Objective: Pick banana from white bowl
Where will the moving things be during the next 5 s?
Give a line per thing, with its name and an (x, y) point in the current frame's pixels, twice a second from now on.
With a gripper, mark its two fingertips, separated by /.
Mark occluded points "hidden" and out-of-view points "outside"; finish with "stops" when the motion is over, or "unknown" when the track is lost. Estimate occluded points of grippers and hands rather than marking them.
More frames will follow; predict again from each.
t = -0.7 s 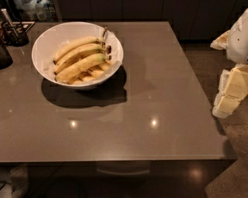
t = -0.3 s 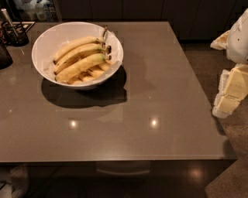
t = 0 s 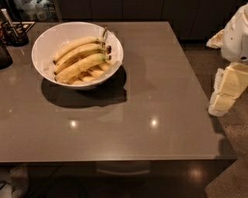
robot gripper: (215, 113)/(208, 44) (200, 104)/(191, 40) (188, 98)/(179, 38) (177, 94)/(169, 36) (161, 88)/(154, 34) (149, 84)/(144, 33) (140, 80)/(136, 31) (132, 77)/(129, 29) (120, 74)/(118, 27) (107, 71)/(105, 26) (100, 70)/(100, 27)

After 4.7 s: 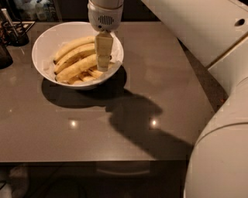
robot gripper: (102, 70)/(102, 26) (99, 70)/(98, 28) (95, 70)/(95, 30) (92, 71)/(92, 31) (92, 71)/(92, 33) (91, 71)/(92, 34) (92, 73)/(93, 38) (93, 74)/(94, 42) (94, 72)/(94, 47) (94, 71)/(95, 53) (95, 70)/(95, 55)

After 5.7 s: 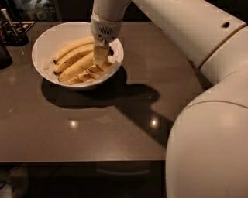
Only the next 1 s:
yellow banana: (84, 64) (88, 62) (94, 60)
robot gripper: (99, 65)/(99, 51) (103, 63)/(102, 48) (109, 62)/(107, 46)

